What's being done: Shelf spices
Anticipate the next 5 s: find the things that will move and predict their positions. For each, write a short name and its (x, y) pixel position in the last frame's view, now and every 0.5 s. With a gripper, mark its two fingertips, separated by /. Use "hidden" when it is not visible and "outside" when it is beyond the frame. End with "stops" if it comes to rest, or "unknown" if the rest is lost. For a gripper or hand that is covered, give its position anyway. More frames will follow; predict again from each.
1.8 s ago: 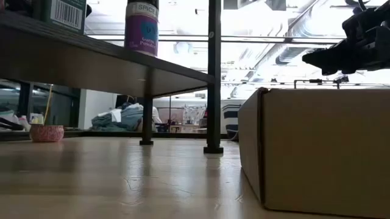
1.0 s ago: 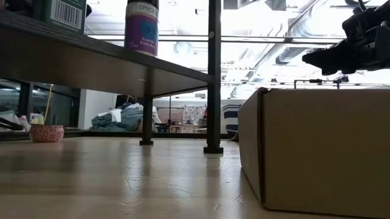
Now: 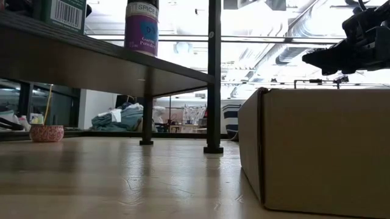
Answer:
black spice rack: (110, 61) (110, 61) (110, 61) (110, 61) (110, 61) (110, 61) (110, 61) (110, 61) (111, 61) (112, 61) (119, 65)
purple garlic powder bottle: (142, 24) (142, 24) (142, 24) (142, 24) (142, 24) (142, 24) (142, 24) (142, 24) (143, 25) (144, 25) (165, 36)
green spice jar: (61, 3) (61, 3) (61, 3) (61, 3) (61, 3) (61, 3) (61, 3) (61, 3) (63, 3) (64, 4) (97, 19)
robot's left gripper: outside outside outside outside outside outside outside (100, 15)/(100, 15) (139, 23)/(139, 23) (160, 32)/(160, 32) (177, 44)/(177, 44)
robot's right gripper: (302, 59)/(302, 59) (302, 59)/(302, 59) (302, 59)/(302, 59) (302, 51)/(302, 52) outside outside outside outside outside stops

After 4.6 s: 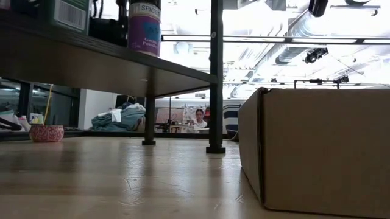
black spice rack: (112, 61) (120, 66) (129, 71) (139, 75) (144, 76) stops
purple garlic powder bottle: (144, 25) (170, 39) (196, 53) (218, 65) (219, 67) stops
green spice jar: (65, 4) (105, 23) (146, 41) (180, 58) (183, 59) stops
robot's left gripper: (164, 33)/(164, 33) (180, 46)/(180, 46) (205, 56)/(205, 56) (229, 63)/(229, 63) (198, 63)/(198, 63) (105, 64)/(105, 64) (26, 70)/(26, 70) outside (29, 1)/(29, 1) outside outside

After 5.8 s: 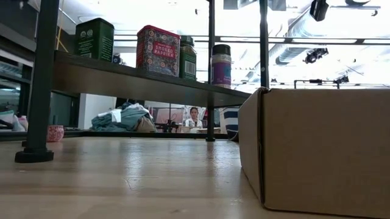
black spice rack: (146, 75) (142, 75) (134, 73) (135, 74) (135, 74) (135, 74) (135, 74) (135, 74) (141, 75) (147, 75) (154, 75)
purple garlic powder bottle: (221, 67) (225, 66) (229, 63) (229, 64) (229, 64) (229, 64) (229, 64) (229, 64) (227, 66) (225, 68) (223, 69)
green spice jar: (185, 59) (190, 56) (197, 52) (197, 53) (197, 54) (197, 54) (197, 54) (197, 54) (194, 57) (190, 60) (186, 63)
red smoked paprika tin: (158, 52) (168, 46) (182, 37) (180, 39) (178, 41) (177, 42) (177, 42) (177, 42) (172, 47) (165, 53) (158, 58)
dark green tin: (94, 43) (102, 32) (113, 15) (112, 20) (111, 25) (110, 26) (110, 26) (110, 26) (108, 34) (104, 44) (101, 54)
robot's left gripper: outside outside outside outside outside outside outside outside outside outside (82, 6)/(82, 6)

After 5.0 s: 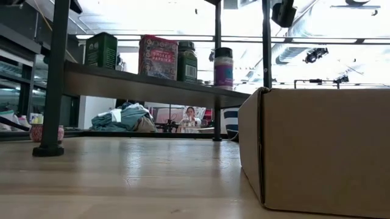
black spice rack: (154, 75) (152, 75) (150, 74) (150, 74) (151, 74) (152, 74) (158, 74) (166, 74) (178, 73) (182, 73) (183, 73)
purple garlic powder bottle: (223, 69) (219, 71) (213, 73) (212, 74) (212, 74) (216, 72) (224, 70) (231, 66) (238, 62) (241, 62) (242, 62)
green spice jar: (186, 63) (180, 67) (175, 70) (174, 71) (175, 71) (177, 69) (183, 67) (189, 65) (195, 63) stops
red smoked paprika tin: (158, 58) (151, 64) (144, 68) (145, 69) (146, 69) (146, 68) (150, 66) (152, 65) (154, 65) (157, 66) (158, 67)
dark green tin: (101, 54) (100, 61) (98, 66) (99, 67) (100, 67) (101, 66) (106, 65) (111, 66) (119, 69) (122, 70) (123, 71)
robot's left gripper: (82, 6)/(82, 6) (83, 23)/(83, 23) (84, 27)/(84, 27) (85, 26)/(85, 26) (87, 26)/(87, 26) (88, 27)/(88, 27) (93, 27)/(93, 27) (107, 24)/(107, 24) (120, 32)/(120, 32) (114, 32)/(114, 32) (90, 28)/(90, 28)
robot's right gripper: outside outside (274, 15)/(274, 15) (277, 14)/(277, 14) (243, 19)/(243, 19) outside outside outside outside outside outside

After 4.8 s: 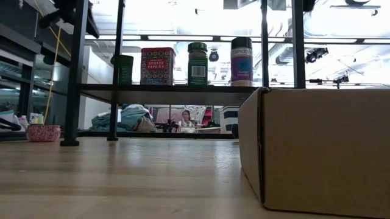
black spice rack: (183, 73) (183, 73) (183, 73) (183, 73) (183, 73) (183, 73) (183, 73) (185, 73) (188, 73) (190, 73) (192, 73)
purple garlic powder bottle: (242, 62) (242, 62) (242, 62) (242, 62) (242, 62) (242, 62) (242, 62) (243, 64) (244, 68) (244, 72) (244, 74)
green spice jar: (197, 64) (197, 64) (197, 64) (197, 64) (197, 64) (197, 64) (197, 64) (199, 66) (203, 69) (205, 71) (207, 73)
red smoked paprika tin: (158, 67) (158, 67) (158, 67) (158, 67) (158, 67) (158, 67) (158, 67) (161, 68) (168, 70) (174, 72) (177, 73)
dark green tin: (123, 71) (123, 71) (123, 71) (123, 71) (123, 71) (123, 71) (123, 71) (126, 71) (131, 72) (135, 73) (138, 74)
robot's left gripper: (99, 31)/(99, 31) (81, 11)/(81, 11) outside outside outside outside outside outside outside outside outside
robot's right gripper: outside outside outside outside outside outside (303, 4)/(303, 4) (296, 39)/(296, 39) (291, 41)/(291, 41) (280, 10)/(280, 10) outside

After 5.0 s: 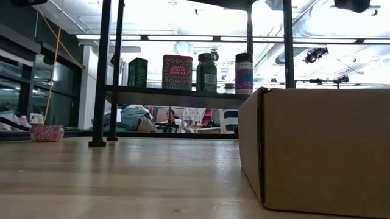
purple garlic powder bottle: (244, 74) (244, 74) (252, 74) (255, 71) (256, 71) (256, 71) (254, 71) (252, 71) (251, 72) (273, 51) (299, 21)
green spice jar: (207, 73) (207, 73) (216, 72) (221, 65) (222, 65) (222, 64) (221, 65) stops
red smoked paprika tin: (177, 73) (177, 73) (189, 71) (198, 61) stops
dark green tin: (138, 74) (138, 74) (145, 71) (143, 57) stops
robot's left gripper: outside (110, 20)/(110, 20) outside outside outside outside outside outside outside outside outside
robot's right gripper: outside (293, 8)/(293, 8) outside outside (283, 22)/(283, 22) (264, 27)/(279, 32) (247, 40)/(266, 43) (240, 56)/(259, 58) (236, 67)/(255, 67) (260, 57)/(271, 56) (348, 7)/(360, 16)

